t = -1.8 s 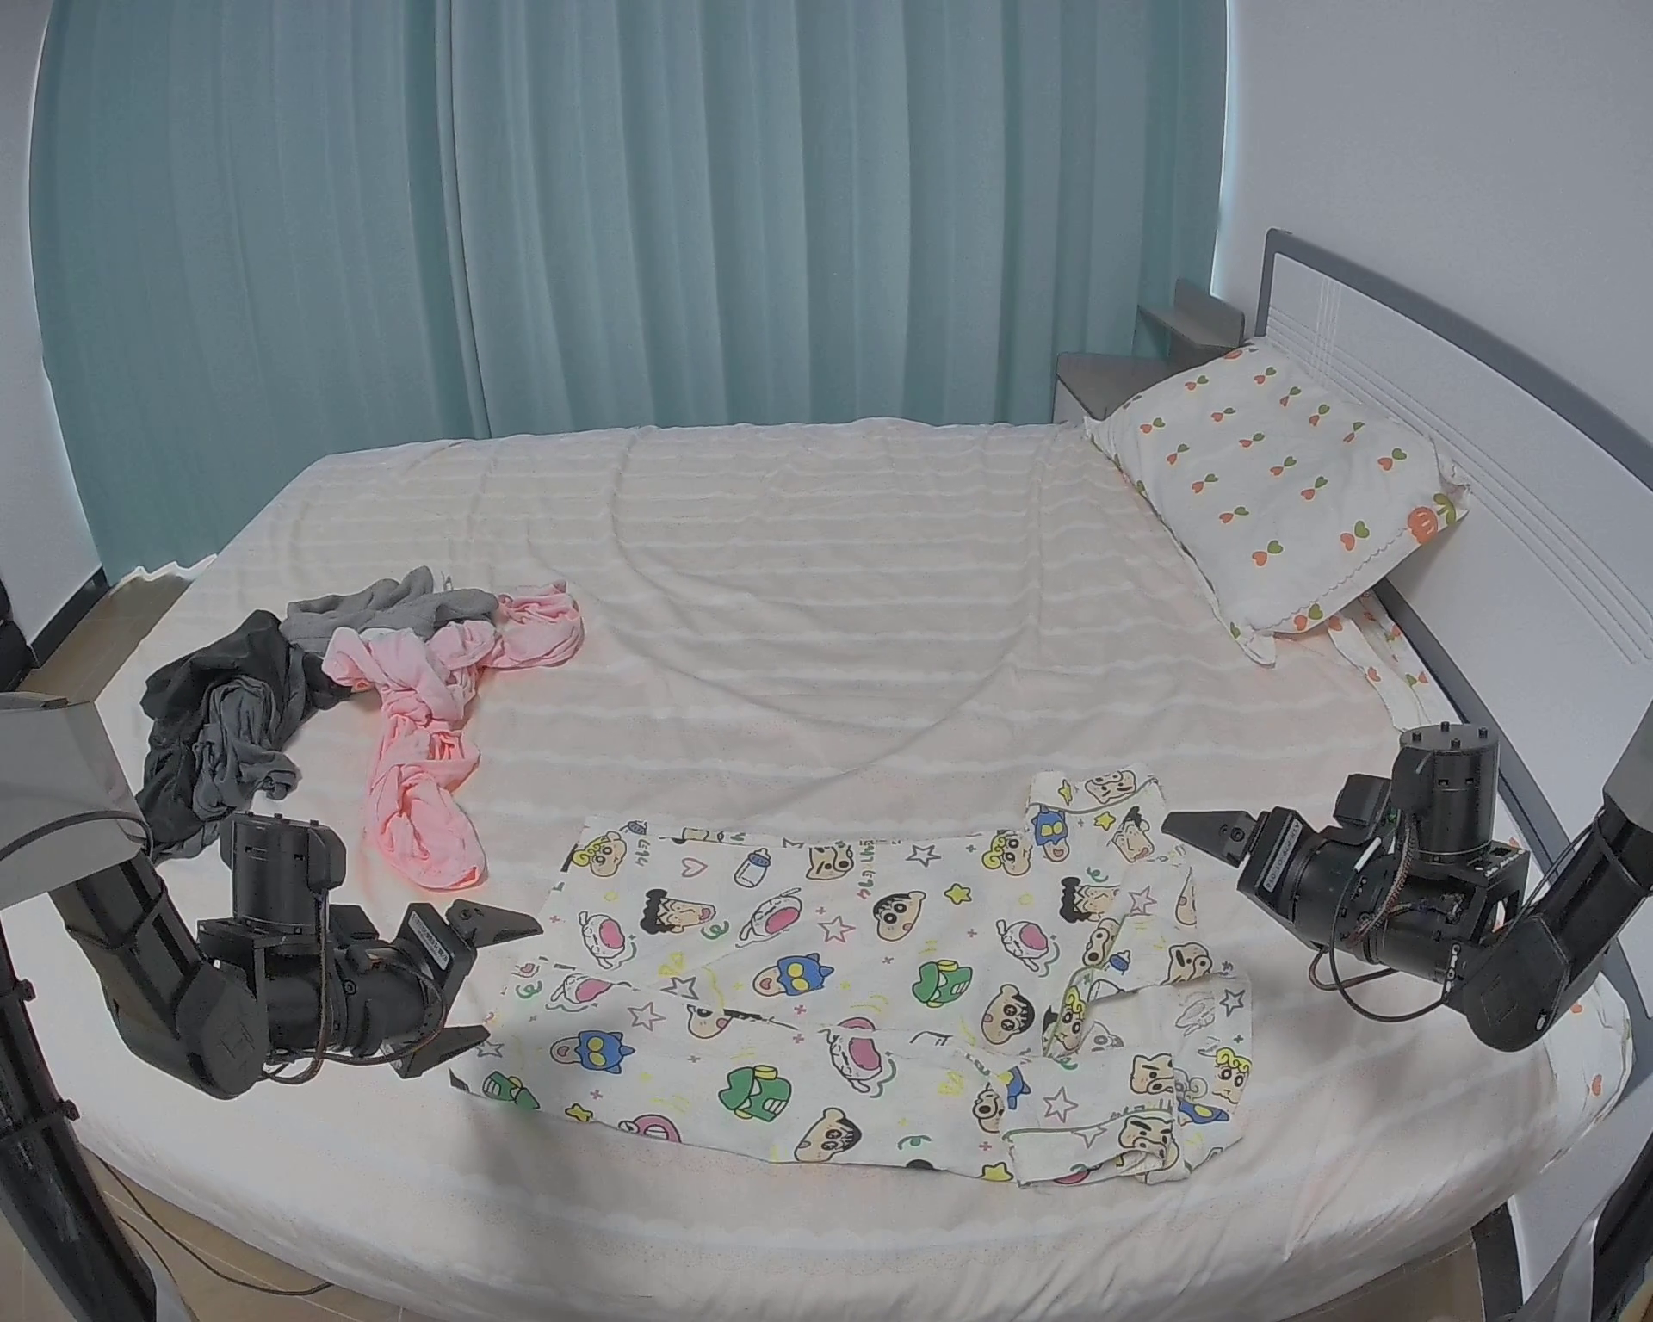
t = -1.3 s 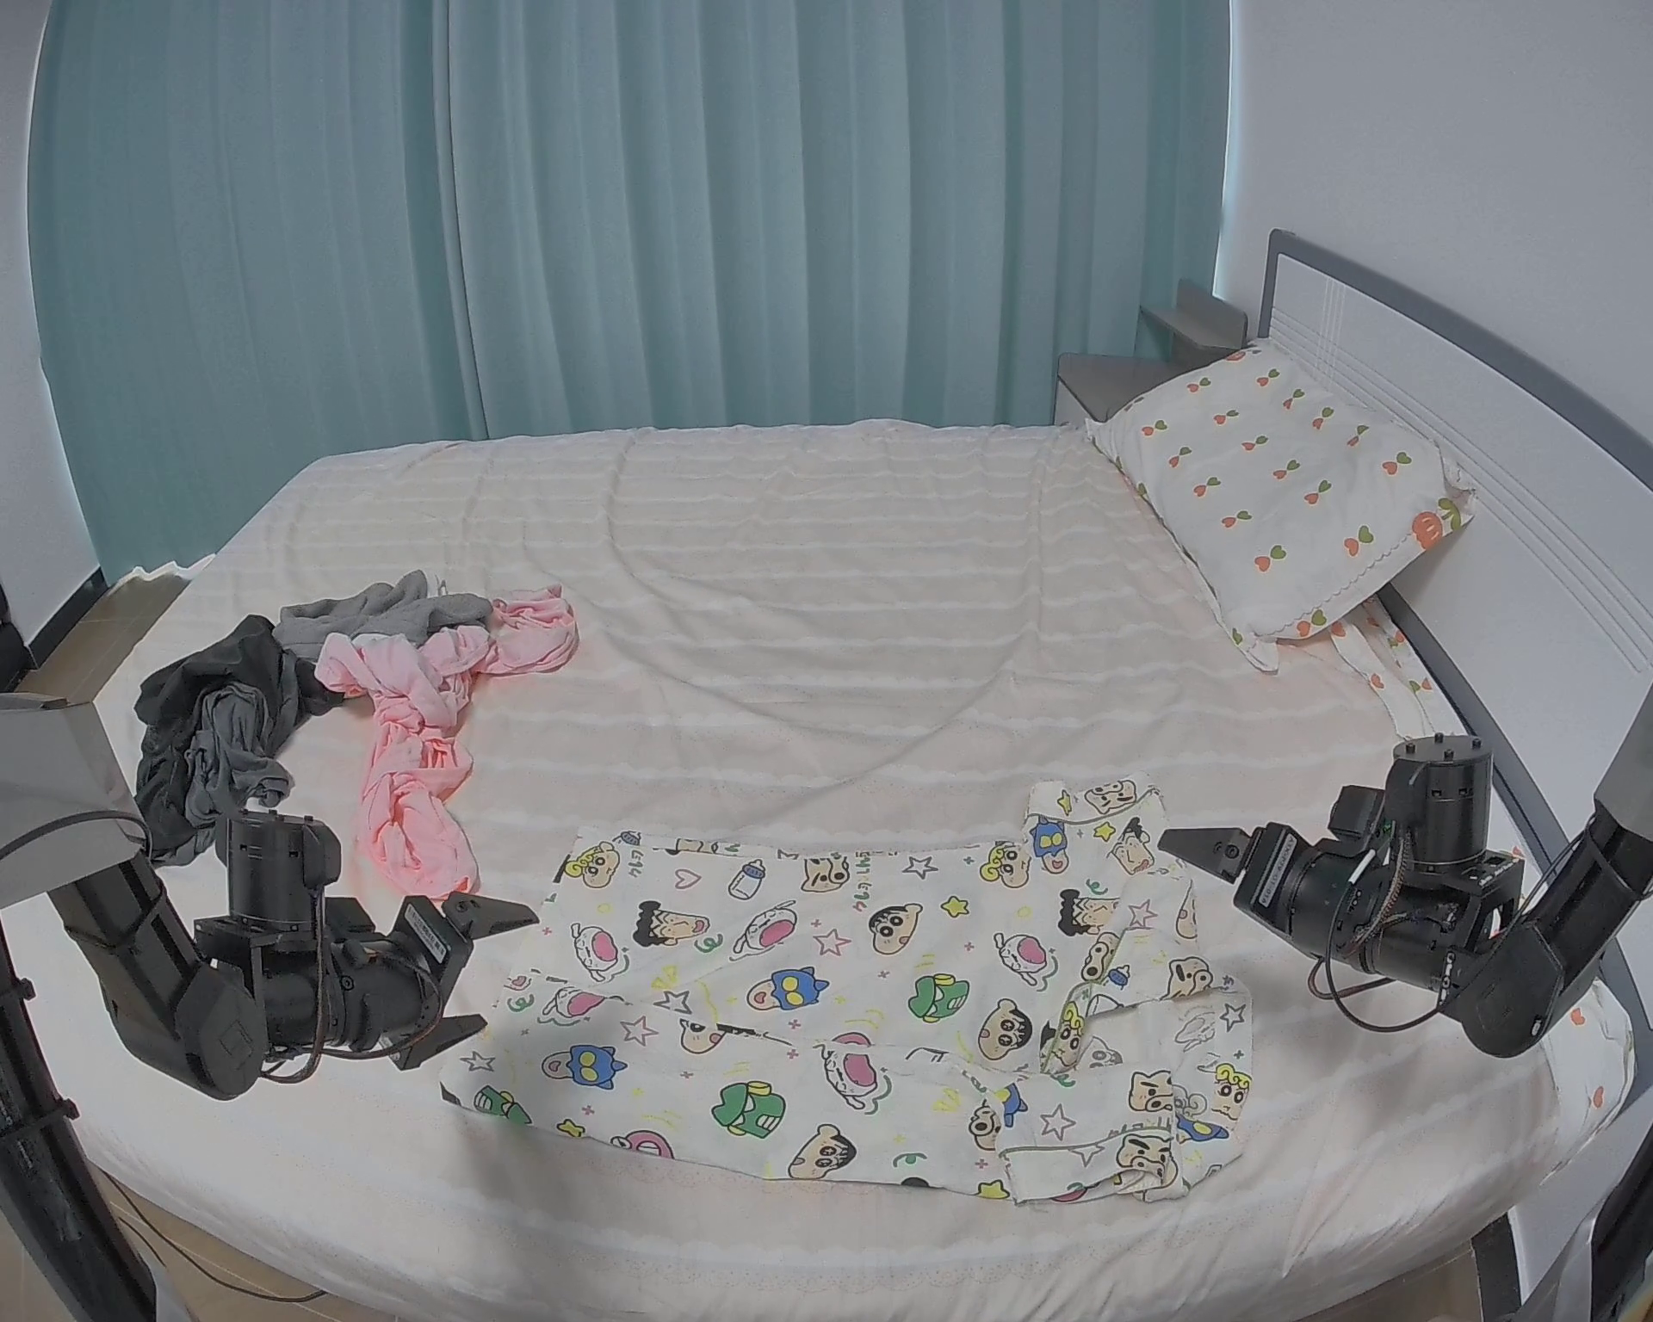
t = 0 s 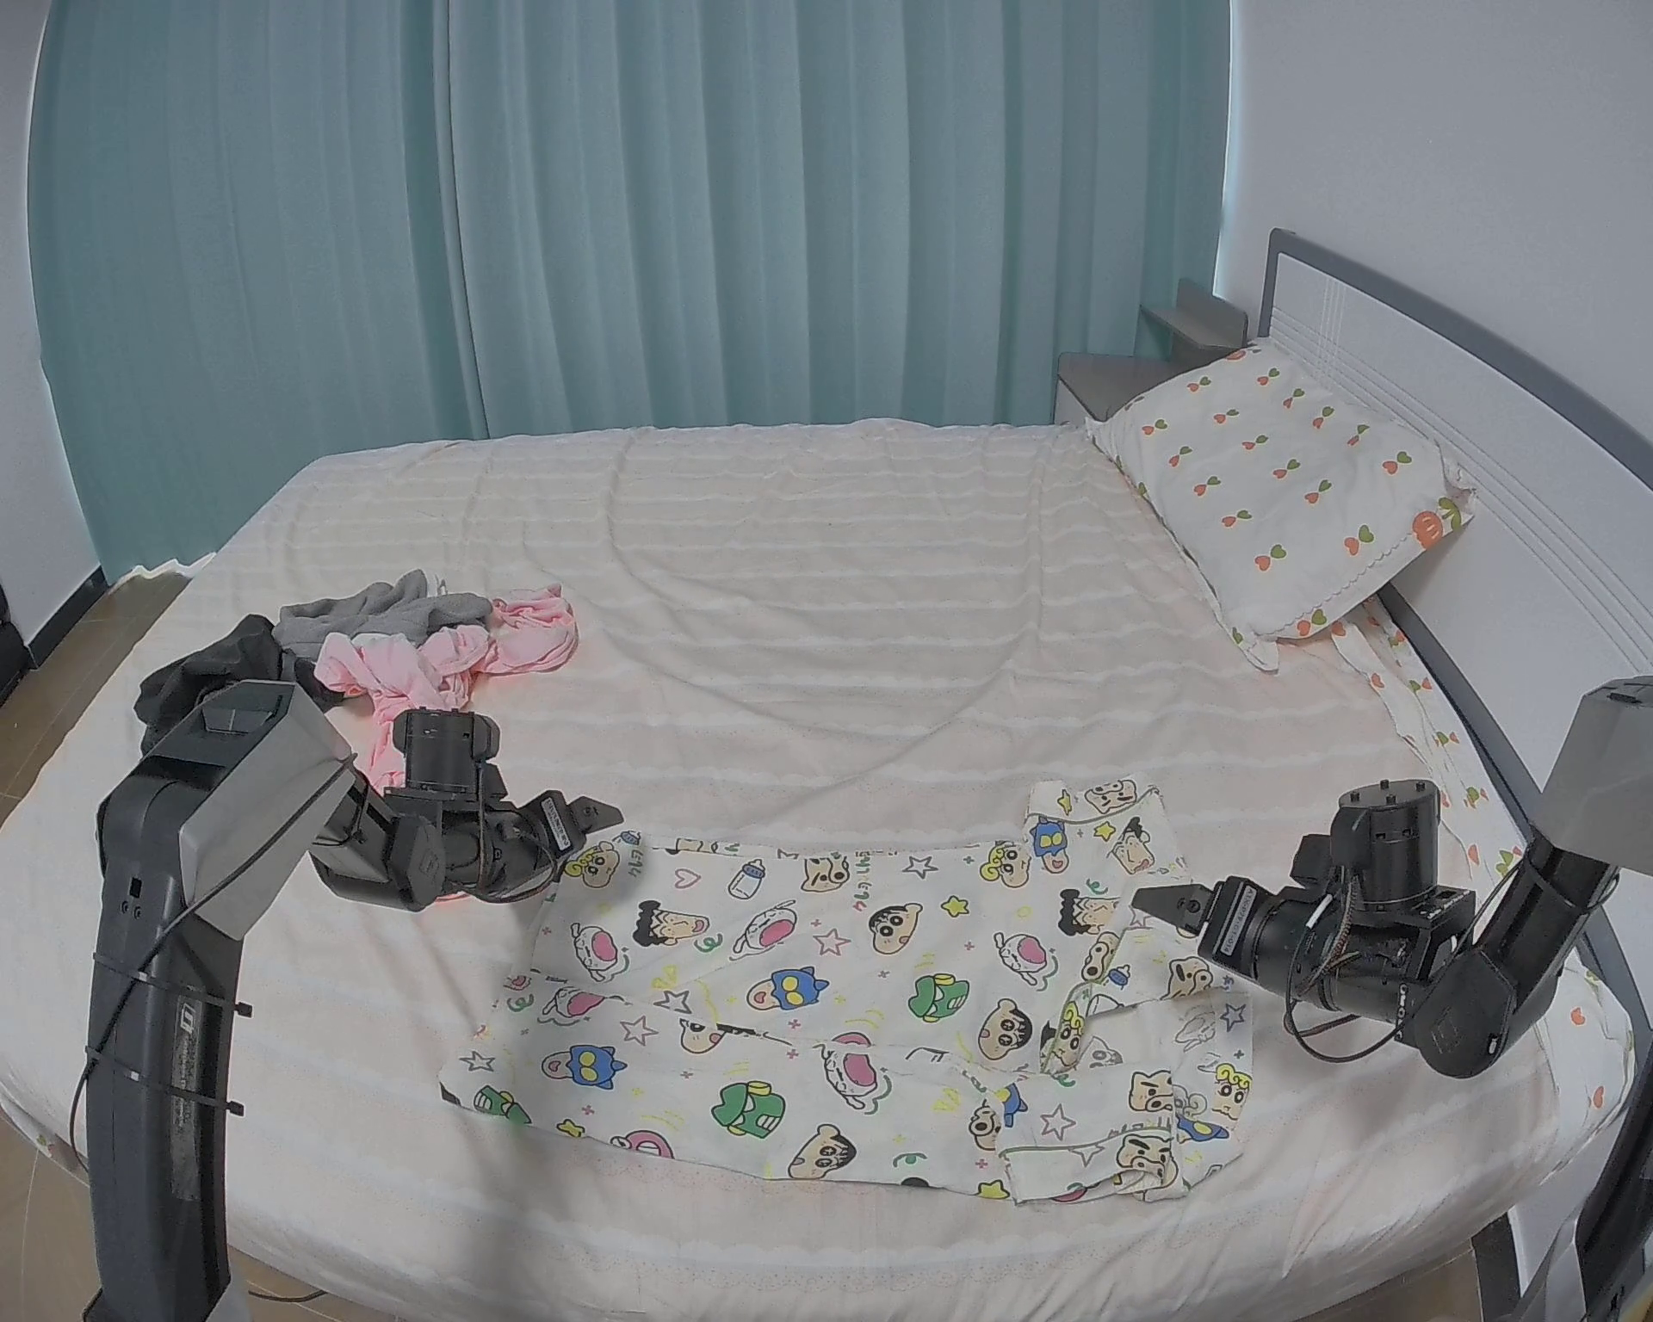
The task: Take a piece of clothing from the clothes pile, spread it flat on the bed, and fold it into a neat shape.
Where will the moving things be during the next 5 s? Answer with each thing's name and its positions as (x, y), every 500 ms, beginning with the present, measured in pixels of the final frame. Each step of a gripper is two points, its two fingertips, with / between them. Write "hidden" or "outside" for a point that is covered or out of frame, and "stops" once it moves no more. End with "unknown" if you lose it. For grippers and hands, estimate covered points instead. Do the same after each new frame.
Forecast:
white cartoon-print garment: (873, 1010) (873, 1010) (872, 1008) (869, 1007) (868, 1007) (868, 1007) (868, 1004) (868, 1000) (865, 1013) (859, 1035) (854, 1056)
robot's left gripper: (543, 870)/(619, 826) (587, 875)/(634, 849) (591, 866)/(595, 864) (578, 856)/(581, 854) (571, 862)/(575, 860) (574, 863)/(577, 862) (564, 847)/(568, 844) (553, 823)/(557, 820) (546, 833)/(550, 831) (539, 861)/(543, 858) (527, 928)/(532, 926)
robot's right gripper: (1140, 899)/(1223, 943) (1141, 902)/(1225, 944) (1150, 827)/(1231, 867) (1131, 803)/(1211, 837) (1074, 818)/(1154, 847) (1101, 829)/(1104, 831) (1122, 817)/(1125, 819) (1134, 807)/(1136, 809) (1136, 811)/(1139, 813) (1151, 881)/(1153, 882) (1160, 997)/(1162, 997)

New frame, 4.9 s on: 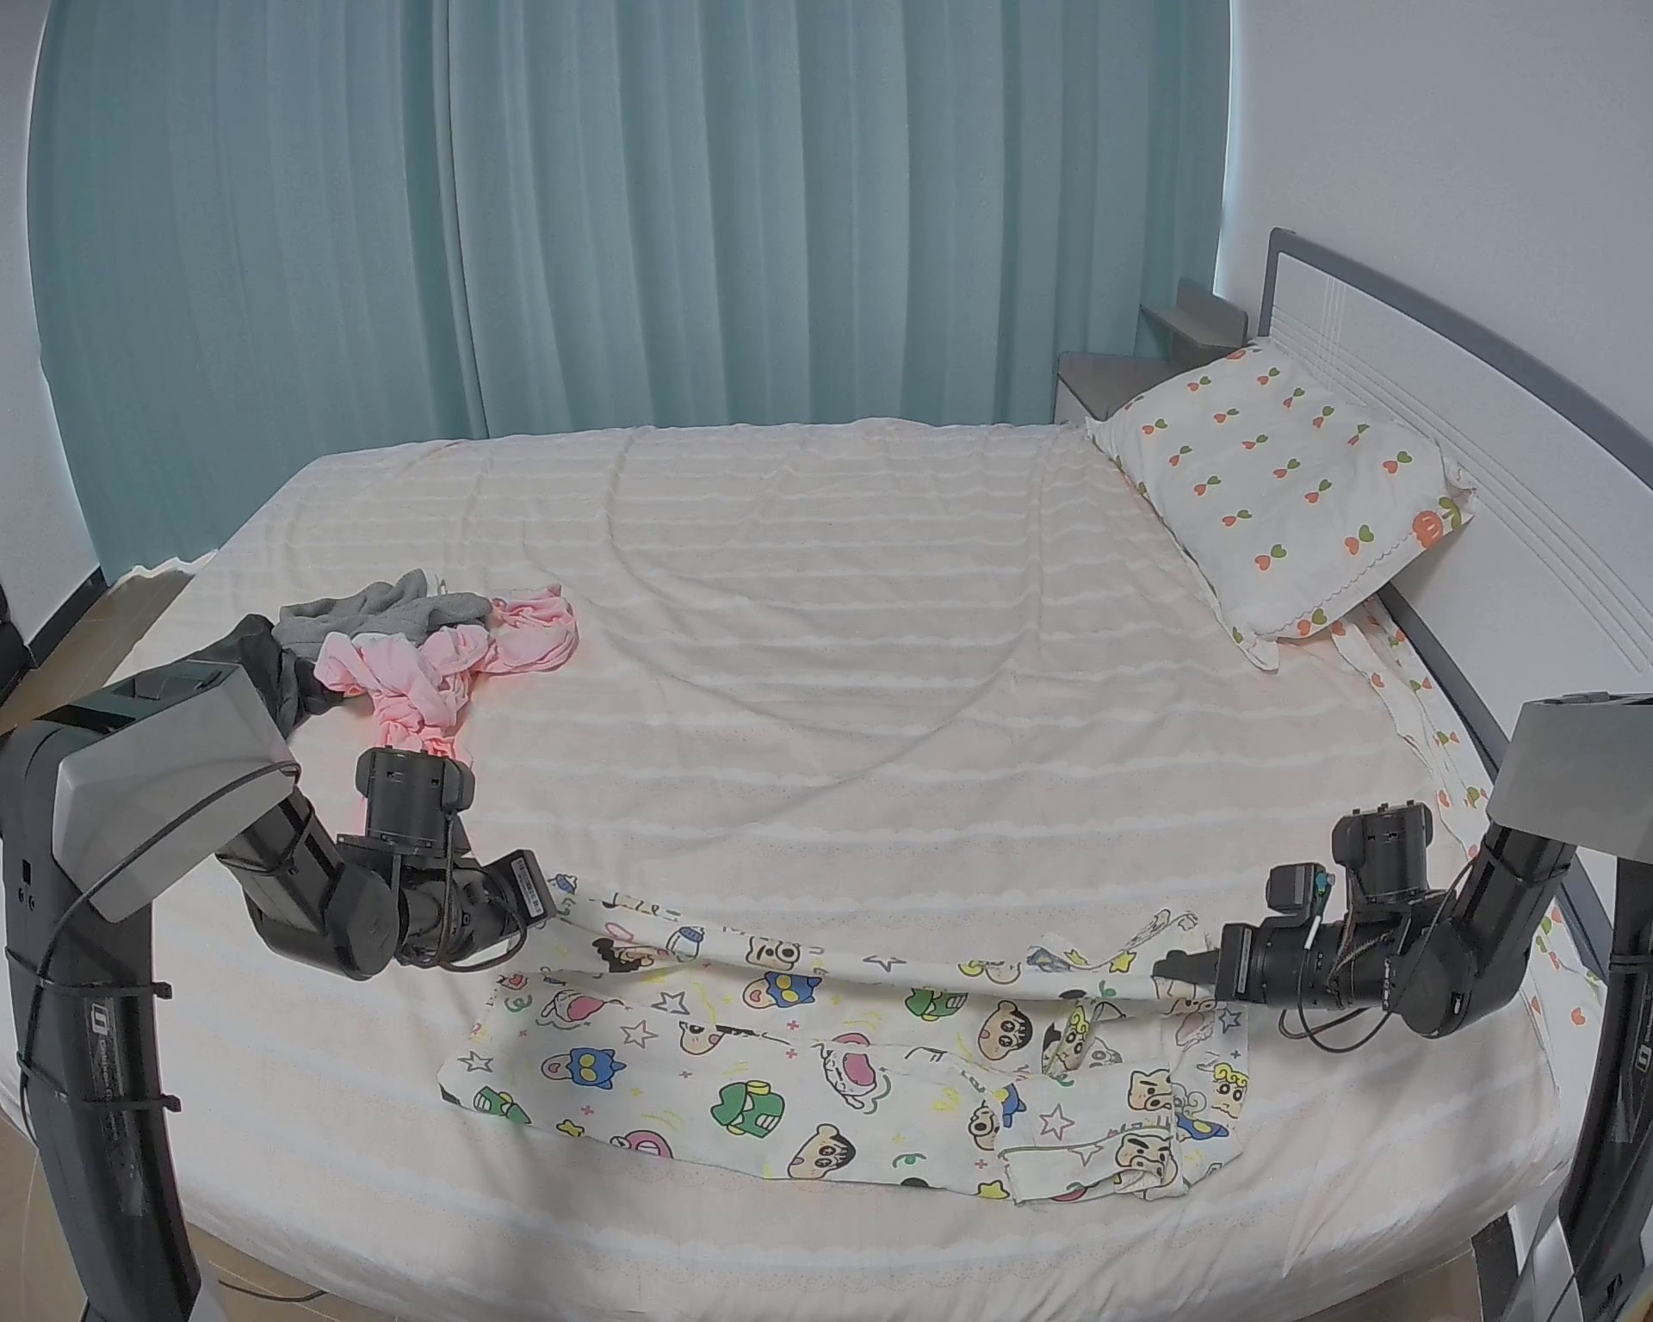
robot's left gripper: (530, 915)/(534, 913) (523, 956)/(527, 954) (490, 990)/(556, 961) (422, 963)/(495, 901) (417, 965)/(452, 864) (403, 955)/(430, 854) (401, 964)/(433, 864) (451, 967)/(515, 884) (503, 964)/(580, 894) (508, 977)/(591, 915) (505, 986)/(592, 930)
robot's right gripper: (1159, 977)/(1161, 977) (1162, 1042)/(1165, 1042) (1136, 1063)/(1198, 1050) (1204, 1012)/(1275, 1008) (1096, 952)/(1177, 958) (1089, 1038)/(1173, 1047) (1113, 997)/(1191, 1023) (1132, 944)/(1197, 985) (1132, 986)/(1195, 1024) stops

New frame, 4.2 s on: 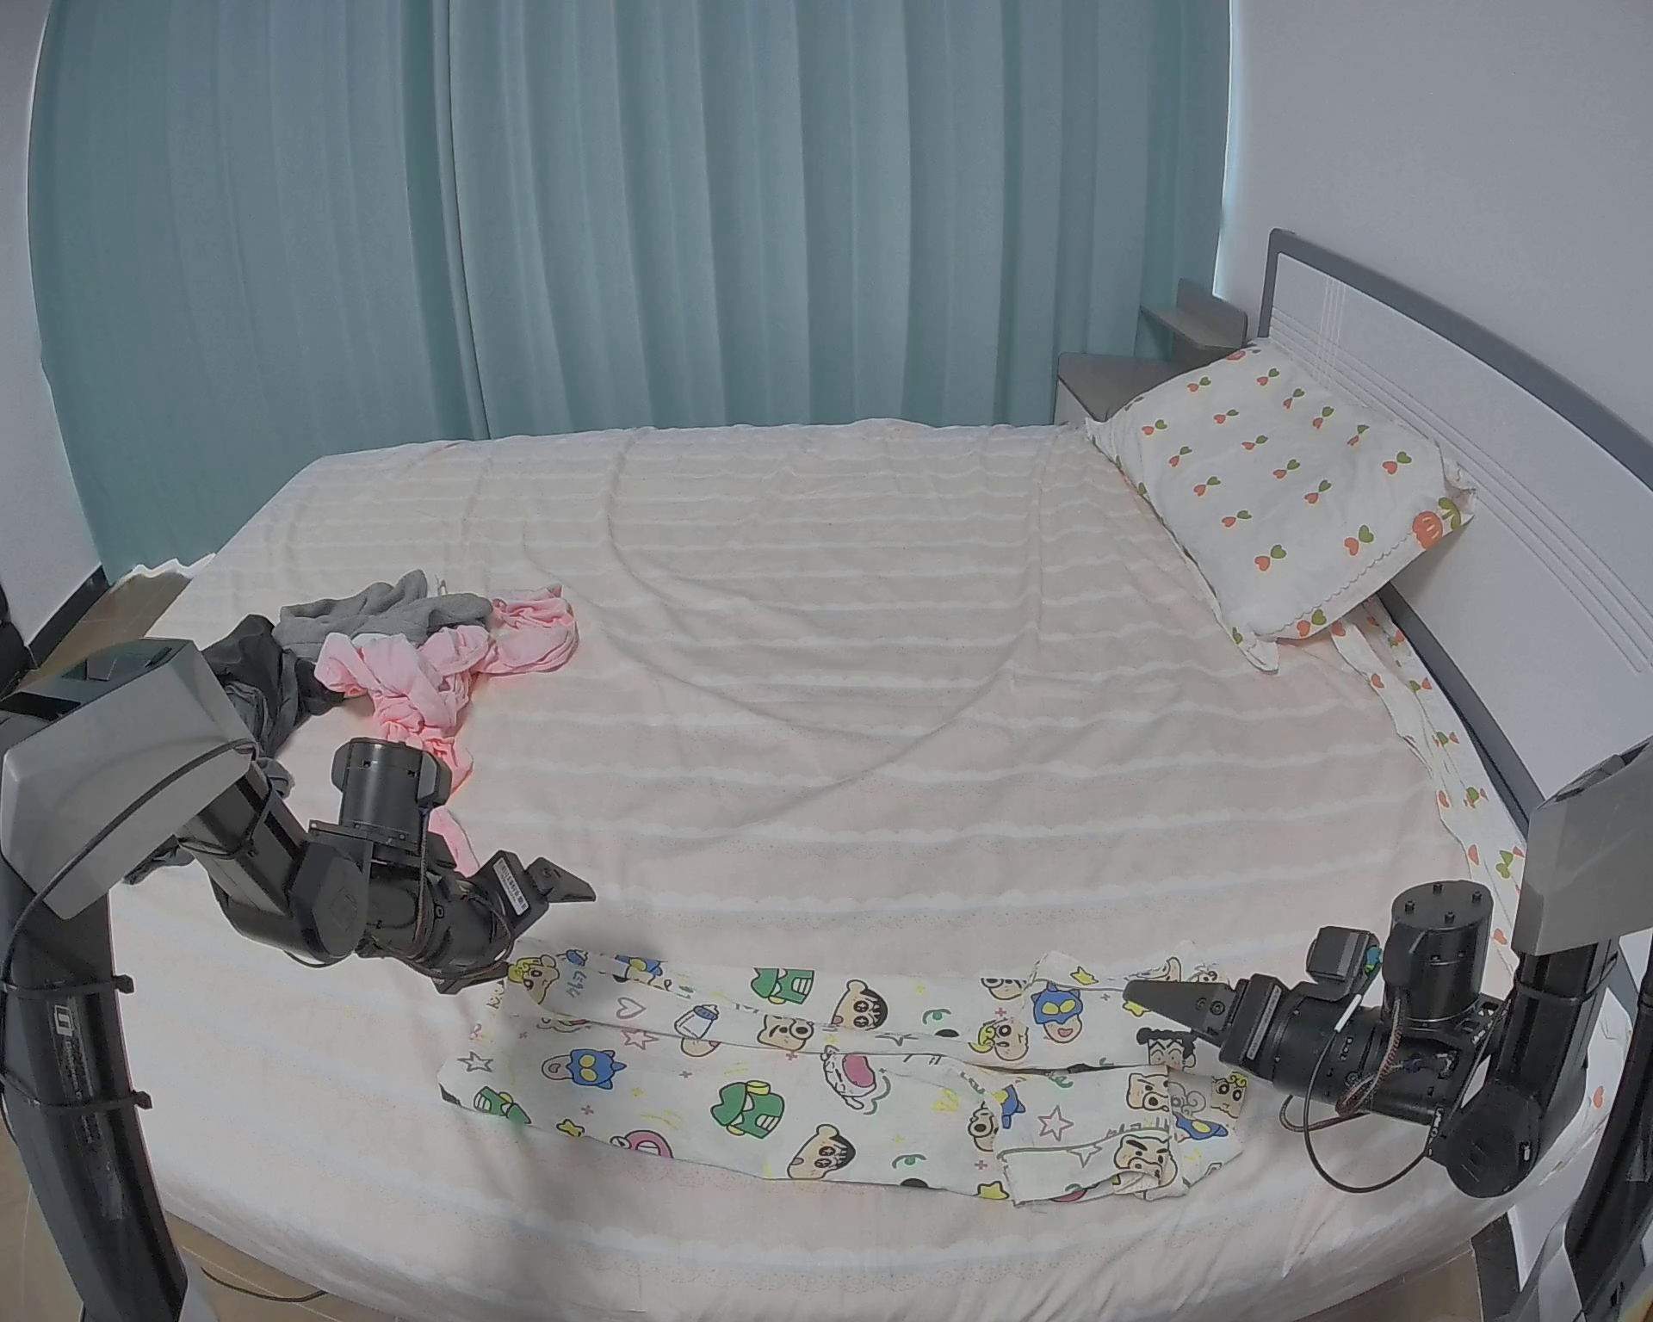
robot's left gripper: (509, 970)/(587, 901) (505, 979)/(591, 920) (505, 988)/(592, 932) (544, 957)/(549, 954) (541, 883)/(544, 880) (543, 822)/(546, 819) (512, 877)/(515, 875) (485, 967)/(489, 966) (477, 999)/(481, 998) (427, 1000)/(518, 986) (415, 1013)/(503, 999)

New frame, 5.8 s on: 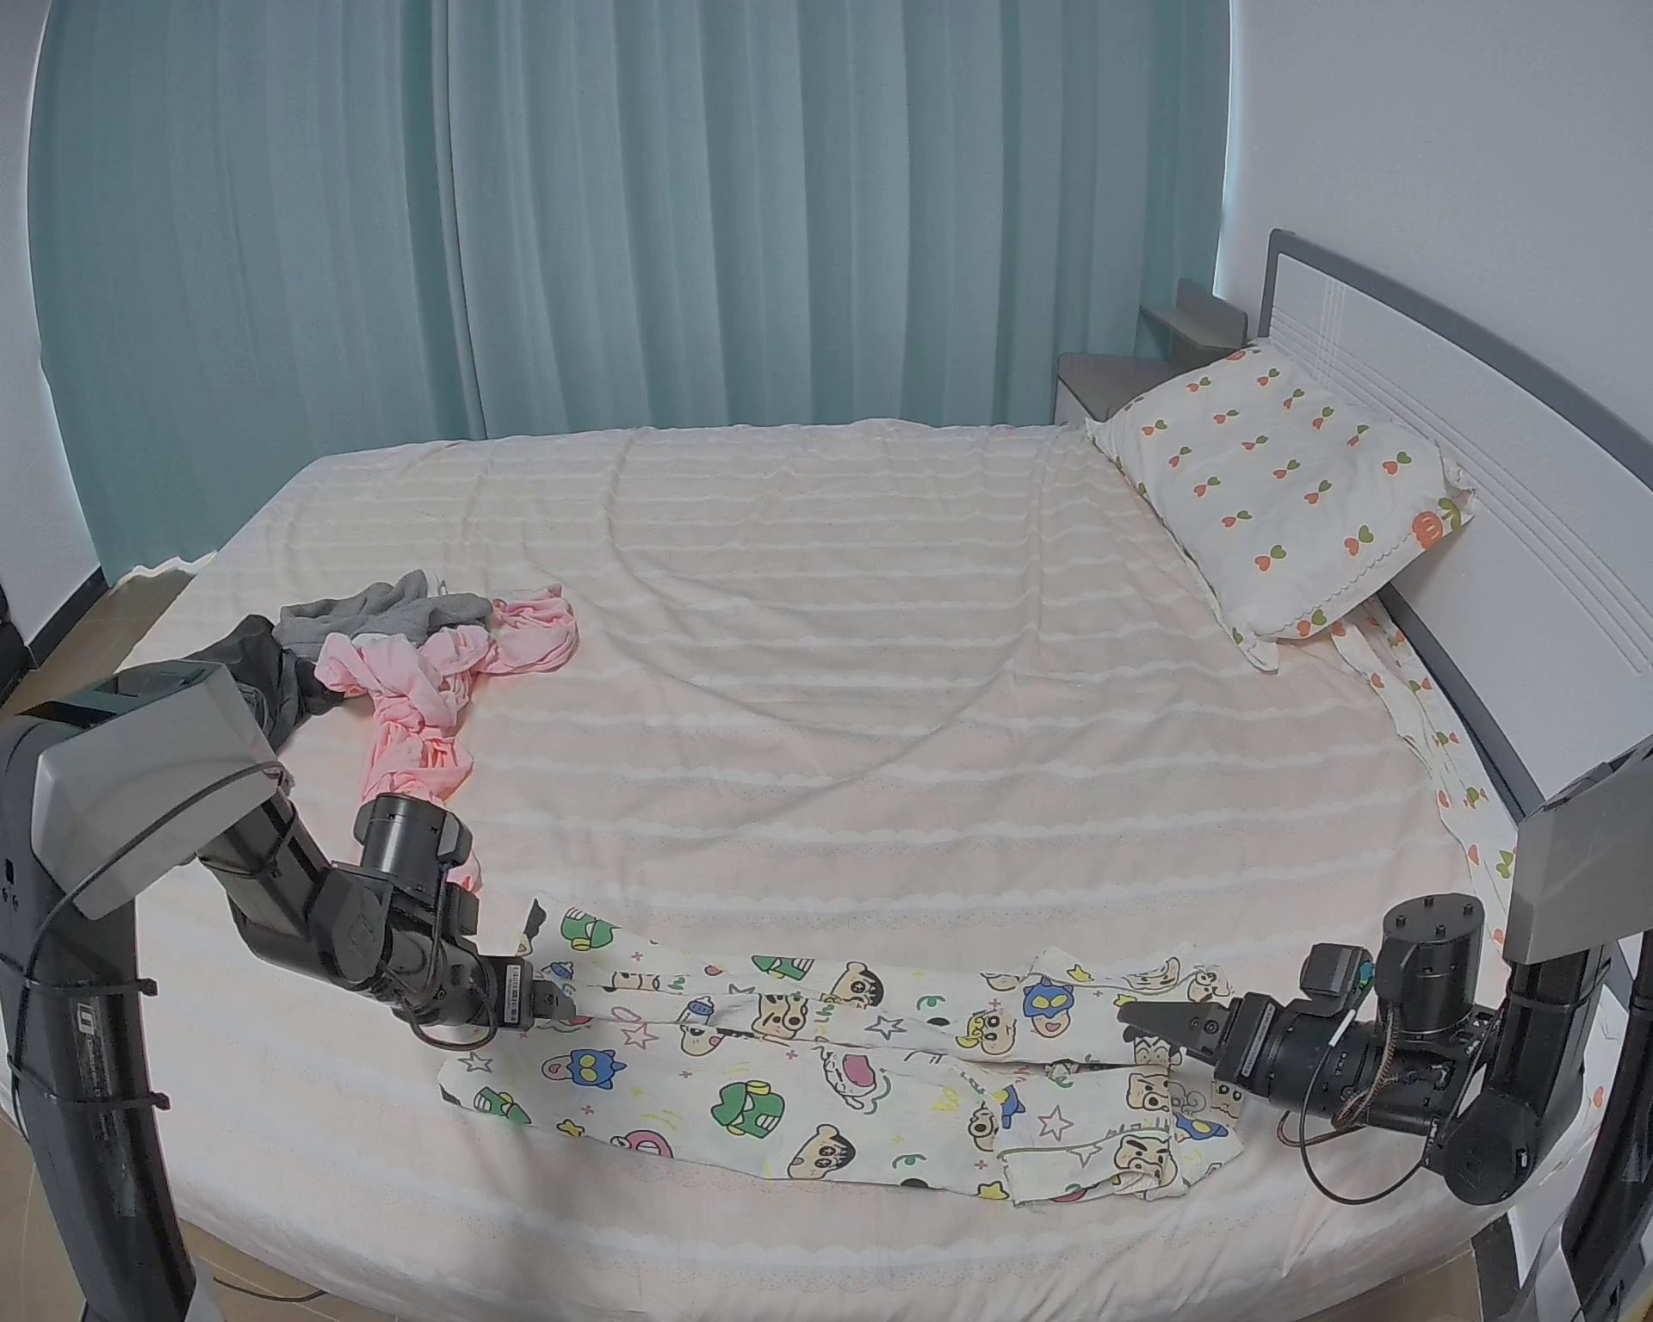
white cartoon-print garment: (842, 1064) (842, 1064) (842, 1064) (839, 1064) (836, 1064) (800, 1060) (744, 1053) (647, 1041) (547, 1025) (583, 1023) (663, 1038)
robot's left gripper: (468, 1011)/(571, 1019) (485, 1015)/(586, 1022) (492, 1011)/(592, 1015) (541, 1020)/(546, 1020) (529, 1016)/(535, 1017) (493, 1001)/(498, 1001) (417, 967)/(422, 966) (273, 935)/(276, 933) (196, 874)/(200, 871) (414, 869)/(420, 867) (688, 914)/(695, 913)

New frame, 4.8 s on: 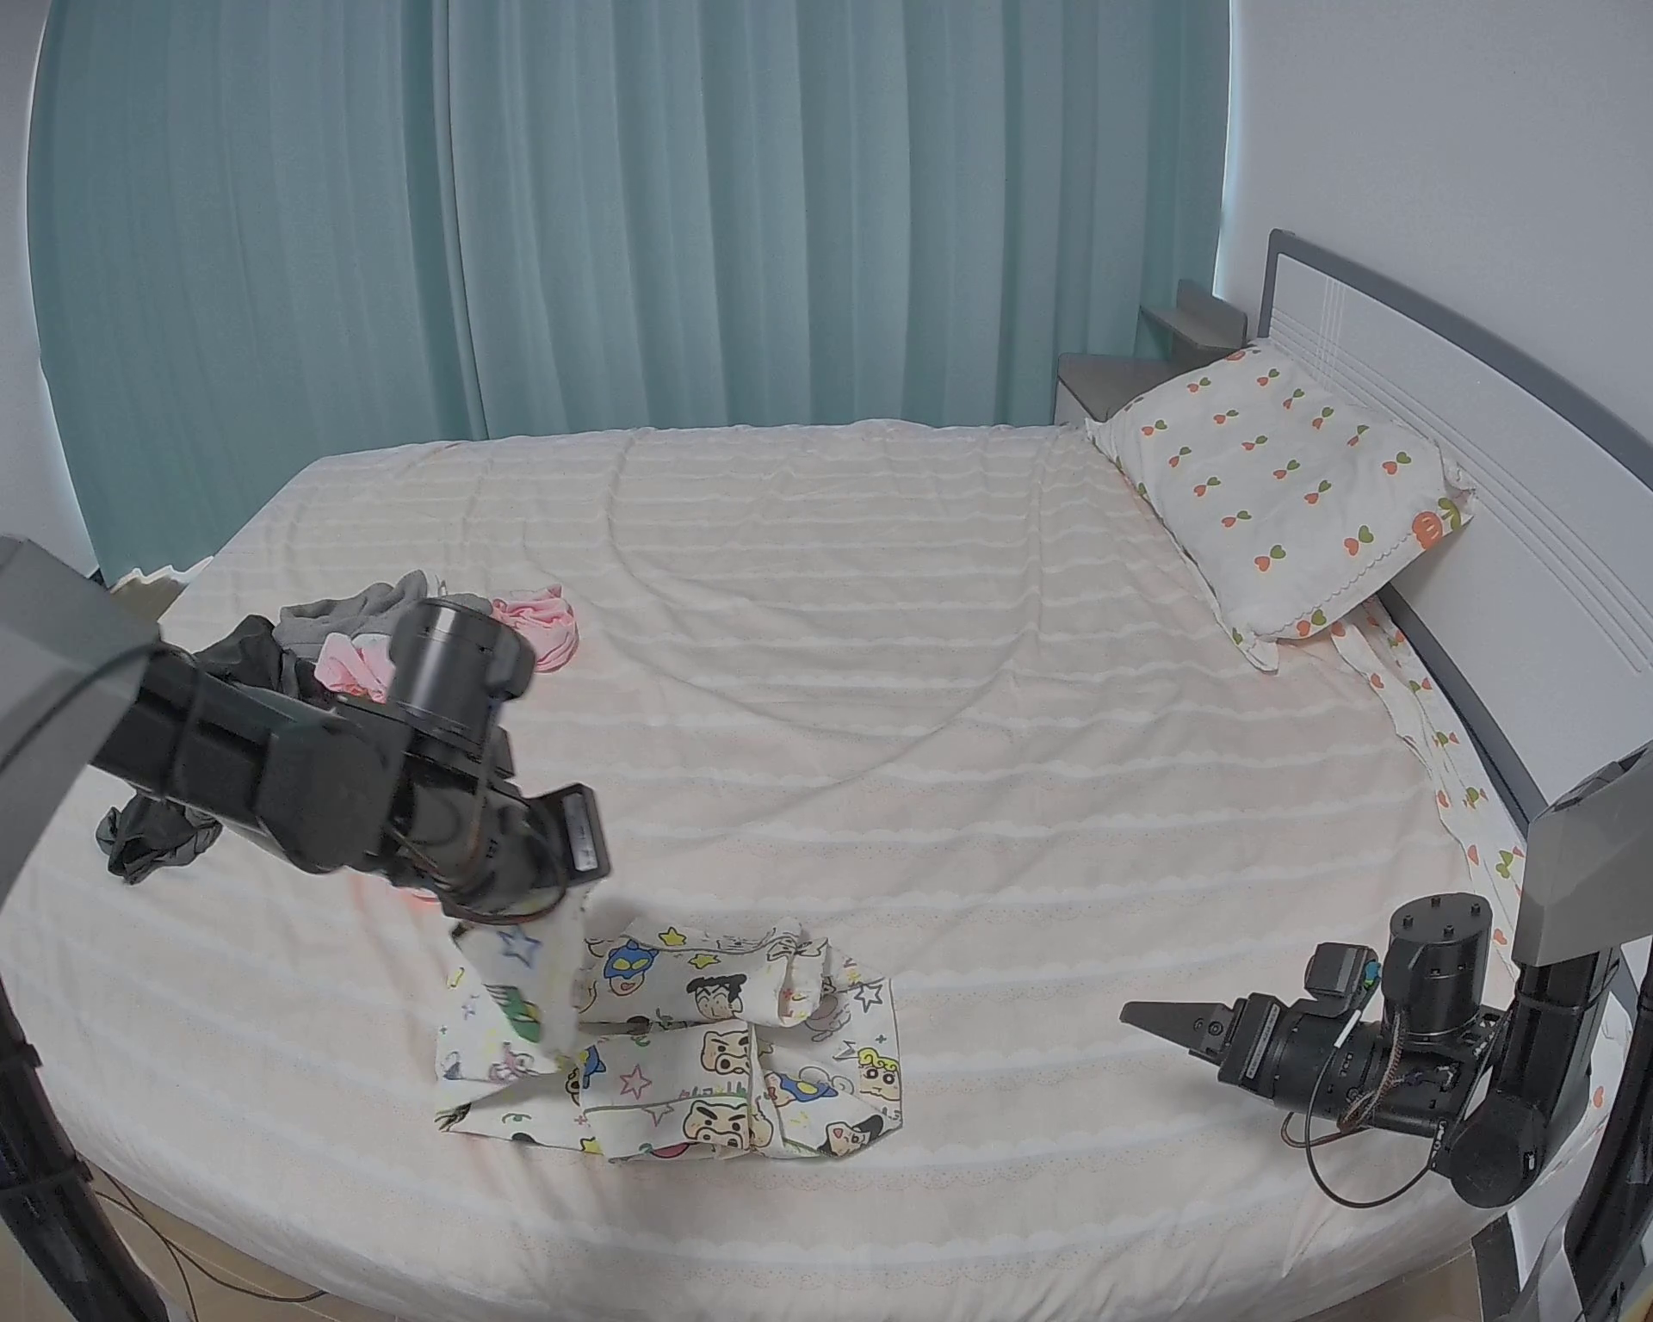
white cartoon-print garment: (651, 1033) (682, 1046) (687, 1043) (687, 1043) (687, 1043) (689, 1027) (692, 1000) (754, 996) (832, 1005) (851, 1040) (852, 1050)
robot's left gripper: (601, 883)/(608, 882) (738, 924)/(745, 922) (739, 967)/(868, 931) (664, 988)/(790, 932) (635, 998)/(740, 913) (632, 1011)/(732, 926) (629, 984)/(722, 893) (611, 970)/(698, 877) (591, 960)/(674, 866) stops
robot's right gripper: (1129, 1010)/(1195, 1046) (1128, 1008)/(1194, 1044) (1128, 1008)/(1194, 1044) (1128, 1008)/(1194, 1043) (1130, 1005)/(1195, 1040) (1125, 1010)/(1191, 1044) (1122, 1015)/(1189, 1049) (1119, 1017)/(1187, 1050) (1105, 974)/(1176, 1010) (953, 976)/(1048, 1004) (836, 1036)/(943, 1051)

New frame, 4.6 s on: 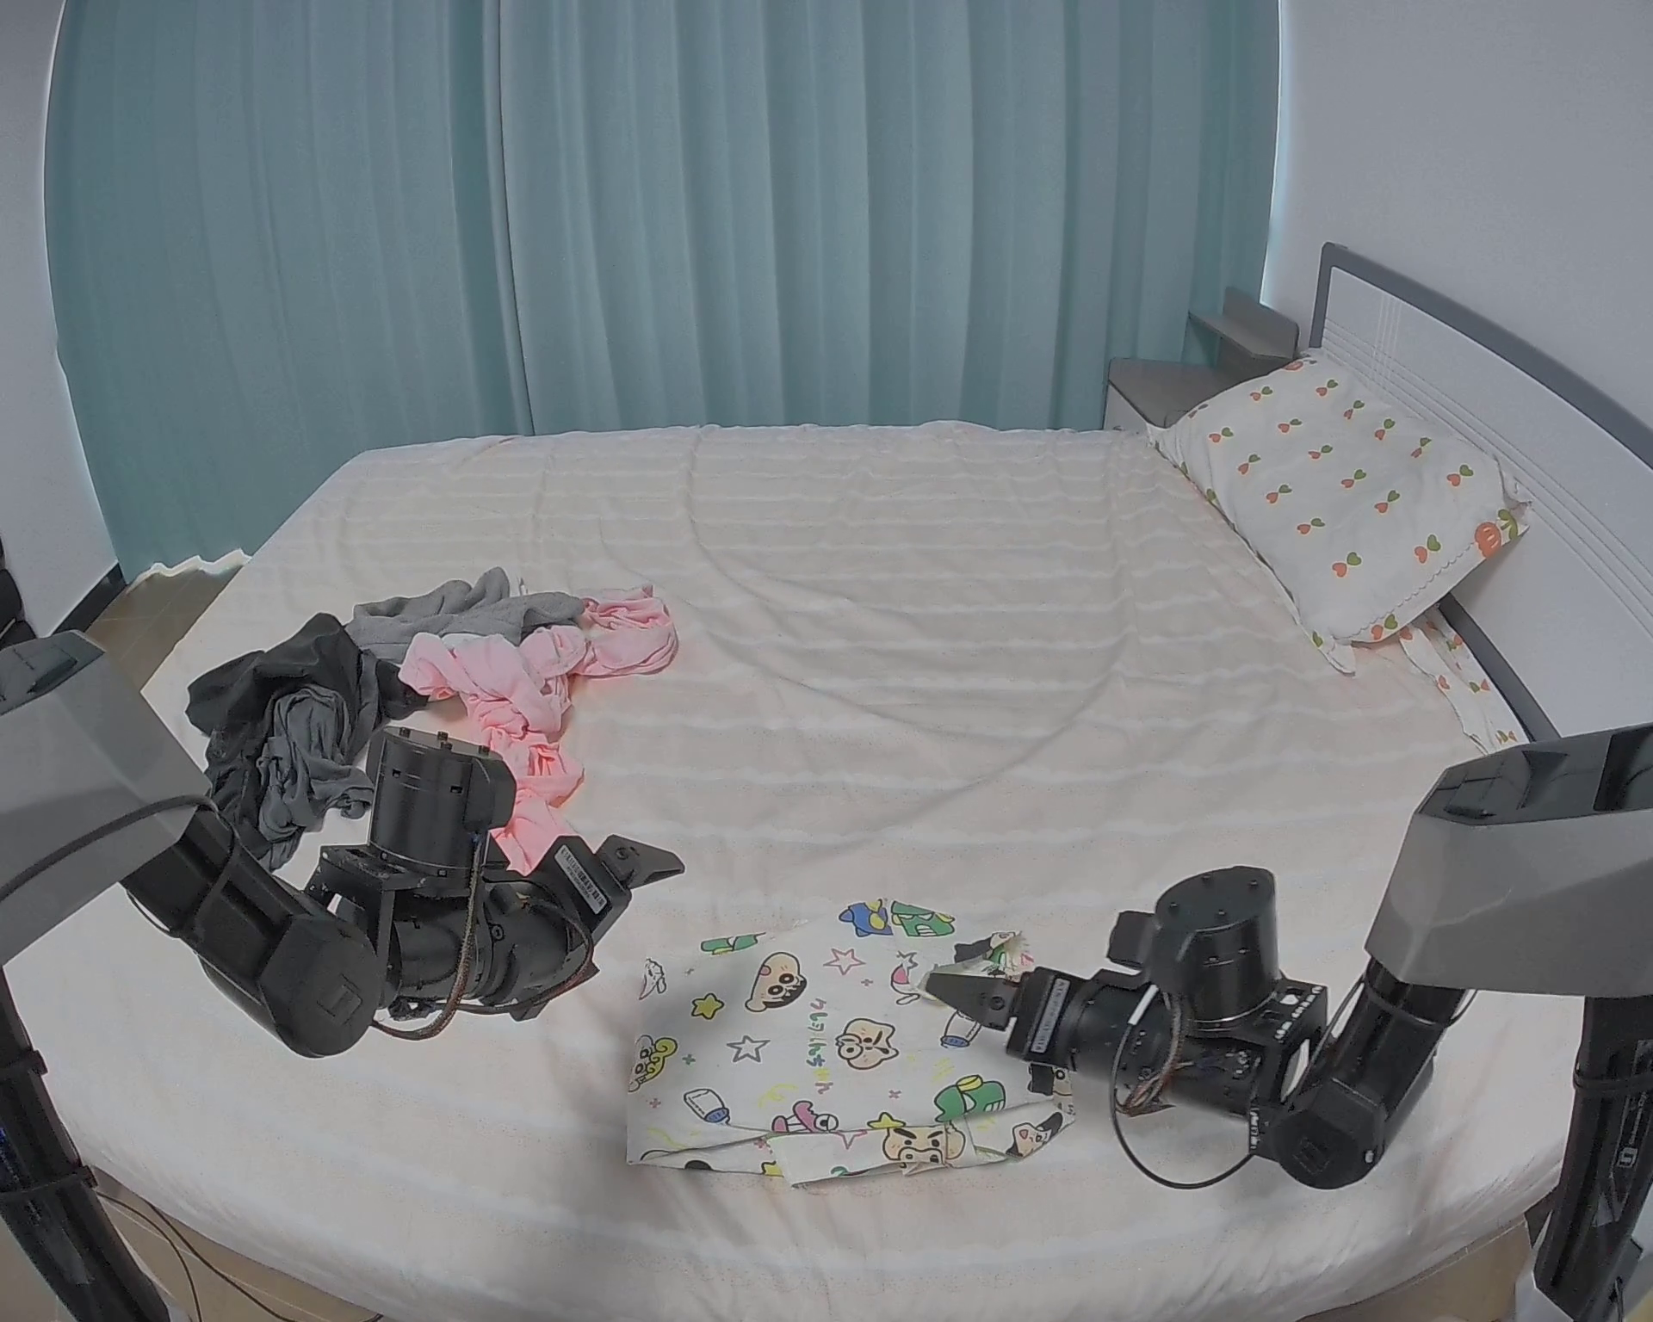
robot's left gripper: (593, 968)/(674, 871) (597, 972)/(677, 875) (595, 983)/(675, 887) (595, 988)/(676, 893) (615, 983)/(690, 890) (614, 1003)/(688, 912) stops
robot's right gripper: (918, 982)/(1017, 1008) (823, 1033)/(931, 1048) (859, 865)/(956, 901) (967, 859)/(1057, 899) (1007, 985)/(1101, 996) (947, 1054)/(1041, 1049) (1000, 1072)/(1004, 1072) (1038, 1115)/(1041, 1114) (1062, 1141)/(1065, 1140) (1035, 1135)/(1119, 1120) (1006, 963)/(1089, 973)

